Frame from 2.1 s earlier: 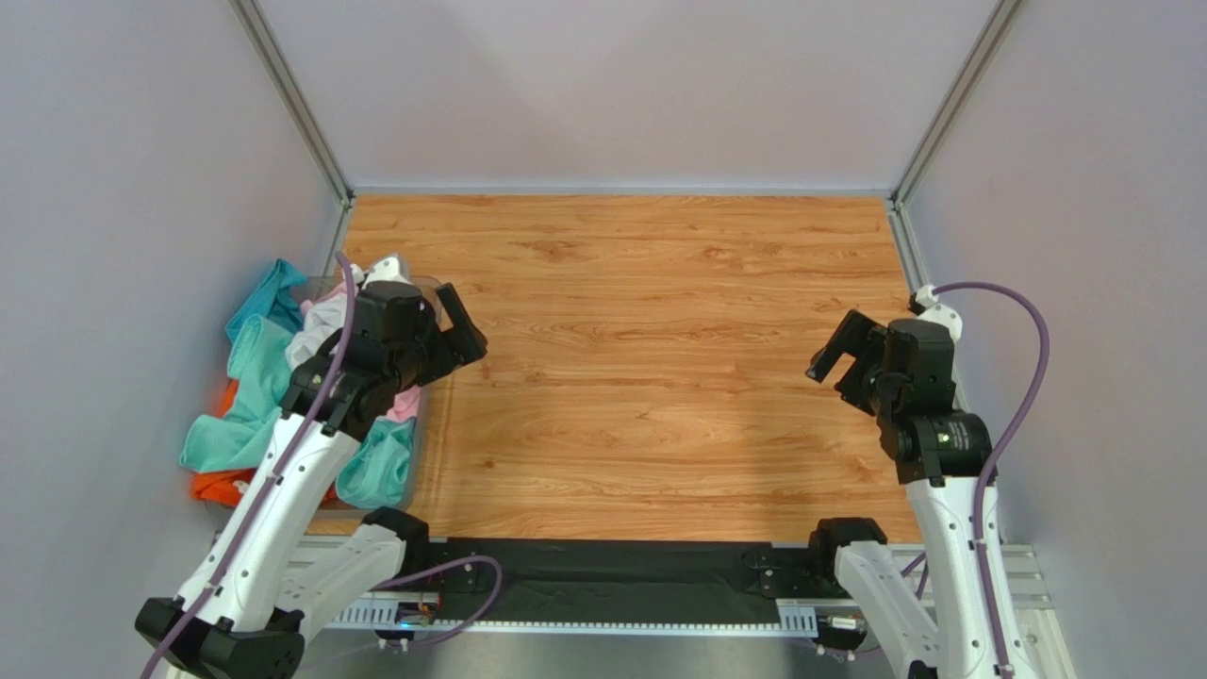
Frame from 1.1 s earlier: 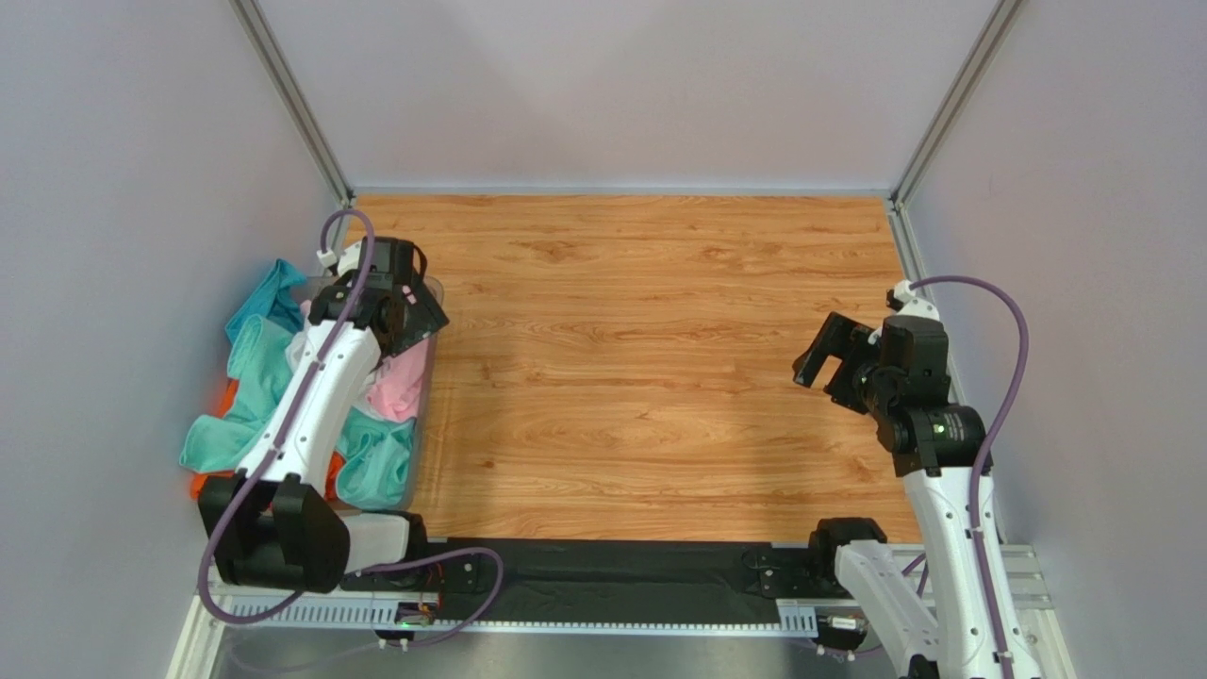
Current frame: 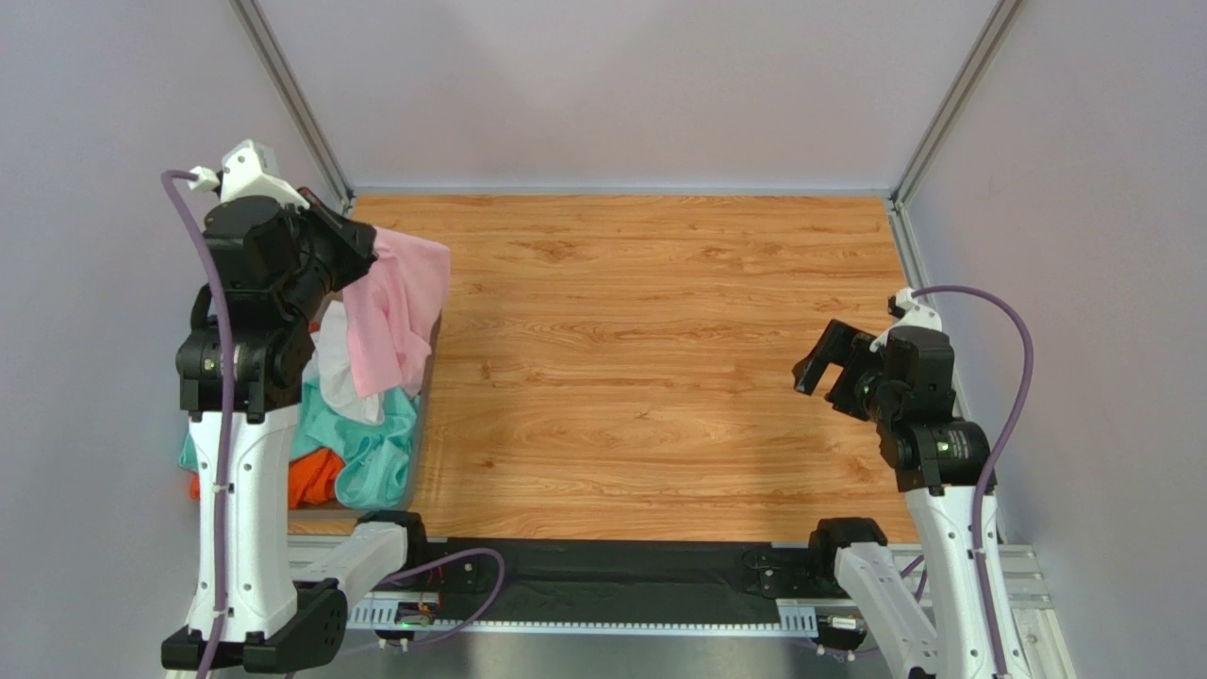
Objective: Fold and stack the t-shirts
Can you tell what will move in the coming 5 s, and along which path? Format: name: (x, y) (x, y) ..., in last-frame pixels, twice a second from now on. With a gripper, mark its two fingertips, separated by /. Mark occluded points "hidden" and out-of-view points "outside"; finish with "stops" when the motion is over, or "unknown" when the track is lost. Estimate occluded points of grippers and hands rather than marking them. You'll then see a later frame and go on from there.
pink t-shirt: (392, 307) (512, 302) (668, 381) (657, 403) (656, 404) (656, 404) (646, 401) (638, 391) (655, 377) (663, 323) (670, 257)
robot's left gripper: (370, 226)/(370, 226) (521, 192)/(521, 192) (603, 253)/(603, 253) (492, 378)/(540, 361) (502, 440)/(544, 427) (536, 438)/(536, 438) (529, 428)/(529, 428) (517, 410)/(517, 410) (481, 296)/(481, 296) (467, 197)/(467, 197) (509, 55)/(509, 55)
robot's right gripper: (798, 367)/(854, 389) (808, 367)/(864, 389) (813, 366)/(870, 389) (796, 379)/(851, 402) (771, 404)/(819, 432) (759, 424)/(800, 458) (731, 451)/(770, 480) (750, 426)/(750, 426) (814, 312)/(814, 312) (822, 230)/(822, 230) (858, 88)/(858, 88)

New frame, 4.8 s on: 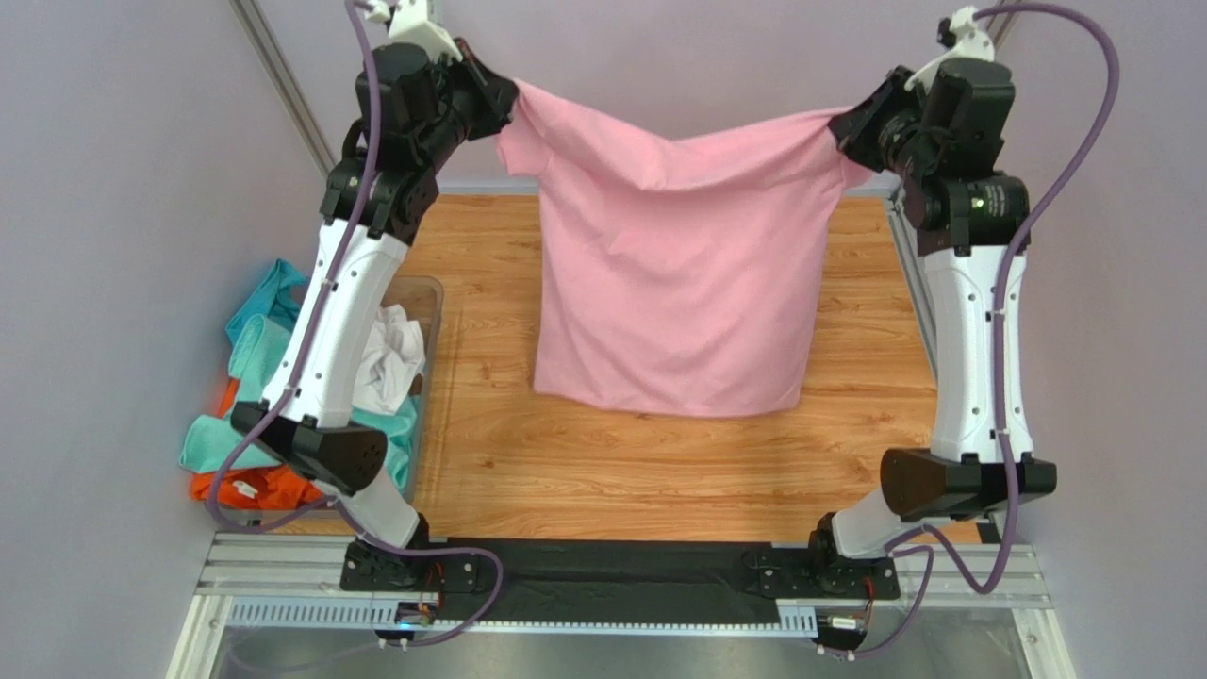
pink t-shirt: (679, 258) (655, 255) (670, 326) (679, 366) (677, 362) (673, 387) (680, 394) (681, 394) (675, 380) (654, 353) (643, 341)
robot's left gripper: (514, 83)/(514, 83) (475, 207)/(475, 207) (467, 406)/(514, 387) (512, 400)/(561, 389) (520, 409)/(568, 399) (520, 339)/(566, 330) (528, 314)/(574, 307) (538, 385)/(589, 382) (538, 381)/(586, 374) (513, 313)/(557, 303) (497, 296)/(544, 284)
robot's right gripper: (840, 121)/(840, 121) (828, 277)/(828, 277) (763, 424)/(811, 450) (756, 370)/(802, 395) (723, 372)/(767, 393) (649, 456)/(698, 462) (600, 448)/(652, 439) (738, 398)/(790, 416) (723, 420)/(773, 438) (661, 407)/(709, 419) (690, 363)/(742, 378)

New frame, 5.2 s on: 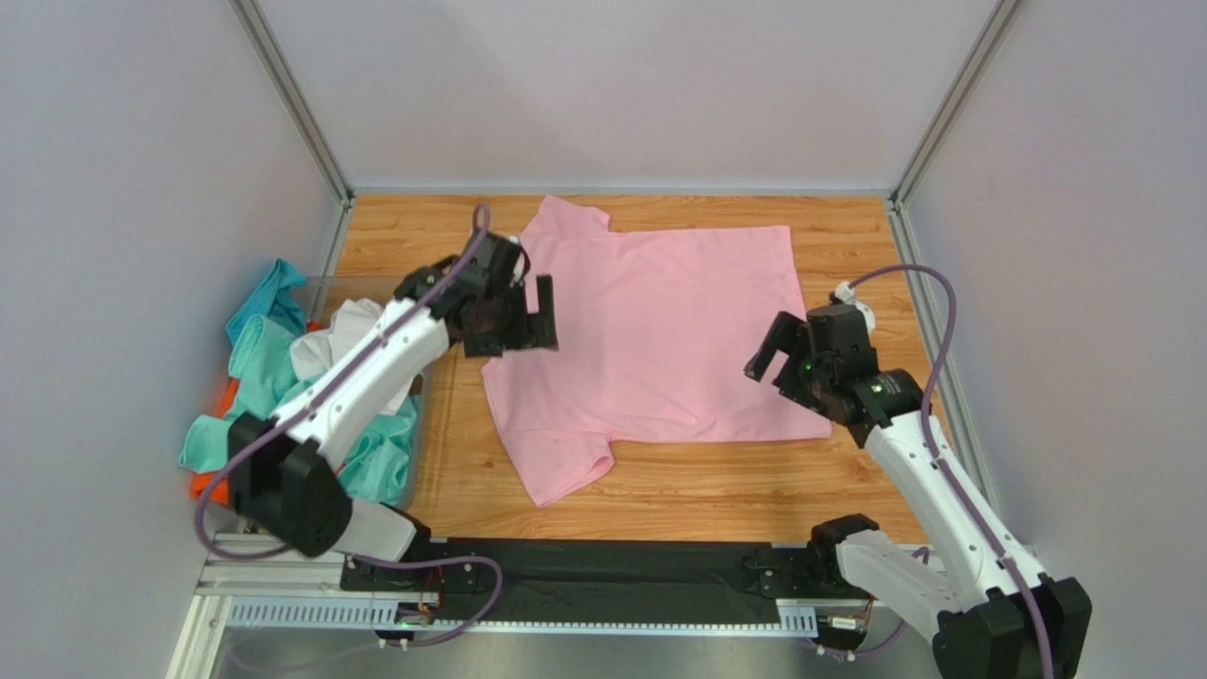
pink t-shirt: (643, 341) (643, 341) (643, 341) (642, 343) (640, 346) (639, 347) (640, 347) (642, 348) (643, 339) (645, 321) (645, 313)
robot's left gripper: (502, 354)/(555, 346) (507, 497)/(552, 491) (536, 495)/(555, 492) (535, 500)/(535, 500) (523, 503)/(523, 503) (522, 503)/(522, 503) (521, 502)/(521, 502) (529, 481)/(529, 481) (540, 406)/(540, 406) (526, 342)/(526, 342) (521, 306)/(521, 306)
robot's right gripper: (749, 367)/(799, 393) (789, 405)/(837, 439) (803, 411)/(847, 451) (800, 416)/(841, 456) (800, 429)/(835, 465) (816, 442)/(820, 447) (821, 441)/(821, 441) (817, 441)/(817, 441) (814, 406)/(814, 406) (809, 365)/(809, 365) (803, 336)/(803, 336)

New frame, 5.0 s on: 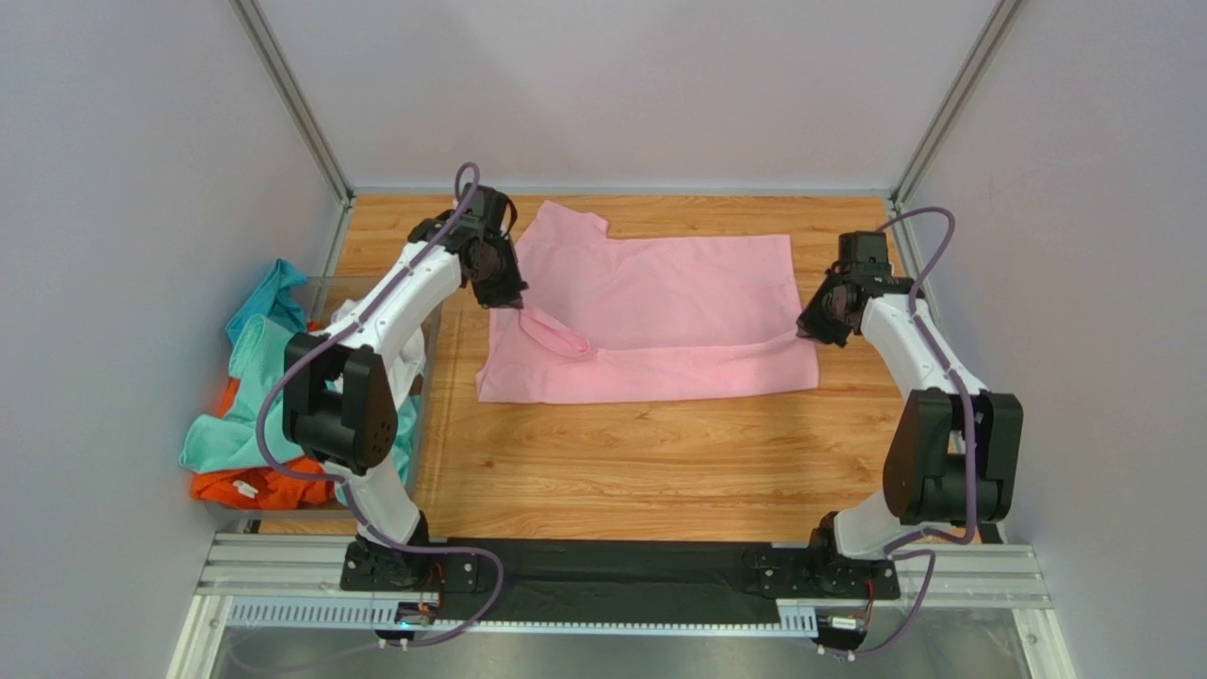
pink t-shirt: (645, 313) (645, 311) (645, 311) (643, 316) (636, 387) (636, 400) stops
robot's left gripper: (521, 304)/(521, 304) (501, 288)/(536, 276) (506, 328)/(552, 314) (513, 385)/(557, 368) (495, 456)/(543, 440) (497, 443)/(547, 429) (525, 441)/(573, 428) (545, 410)/(592, 399) (550, 405)/(597, 395) (540, 417)/(588, 407) (570, 411)/(616, 405)
robot's right gripper: (803, 332)/(803, 332) (794, 308)/(808, 317) (738, 320)/(785, 342) (723, 360)/(768, 380) (728, 438)/(776, 461) (726, 424)/(773, 446) (728, 411)/(777, 431) stops

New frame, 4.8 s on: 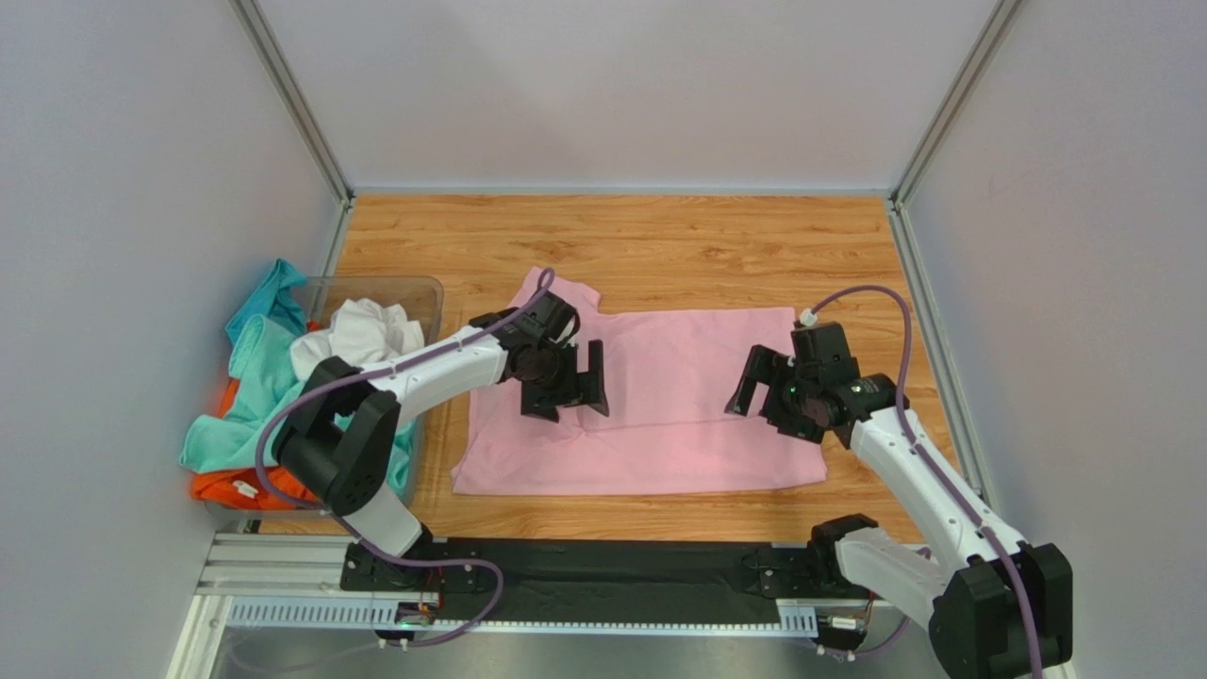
robot's left gripper: (560, 418)/(607, 412) (578, 406)/(624, 400) (570, 381)/(619, 377) (525, 265)/(573, 254) (513, 260)/(554, 255) (528, 267)/(546, 265) (539, 274)/(540, 274) (534, 277)/(534, 277) (534, 279)/(534, 279) (533, 284)/(533, 284) (529, 298)/(529, 298)
robot's right gripper: (729, 408)/(778, 427) (731, 413)/(781, 432) (734, 398)/(785, 417) (750, 327)/(801, 349) (758, 326)/(808, 347) (759, 329)/(809, 350) (761, 330)/(811, 351) (764, 311)/(813, 332) (763, 292)/(807, 309) (777, 302)/(801, 312) (790, 315)/(790, 315)

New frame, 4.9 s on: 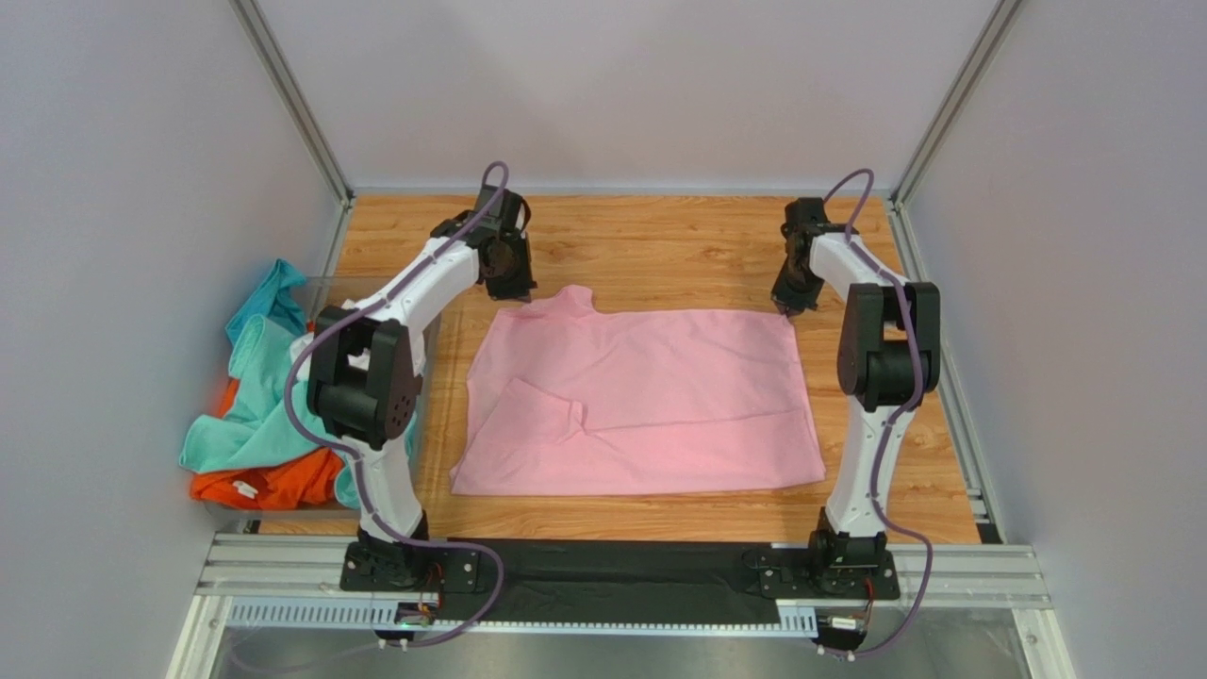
pink t-shirt: (636, 400) (637, 411) (639, 422) (639, 430) (637, 432) (637, 432) (637, 432) (637, 432) (641, 427) (658, 410) (668, 402)
robot's left gripper: (530, 298)/(530, 298) (515, 338)/(515, 338) (495, 384)/(495, 384) (485, 427)/(485, 427) (470, 456)/(516, 439) (528, 424)/(574, 414) (571, 448)/(618, 447) (549, 442)/(599, 444) (534, 435)/(583, 425) (600, 347)/(646, 337) (657, 301)/(696, 284)
robot's right gripper: (790, 314)/(790, 314) (797, 325)/(797, 326) (806, 336)/(806, 336) (806, 375)/(808, 376) (779, 379)/(830, 400) (754, 375)/(802, 396) (752, 377)/(799, 397) (739, 373)/(788, 389) (725, 394)/(774, 409) (696, 454)/(746, 462) (646, 523)/(696, 515)

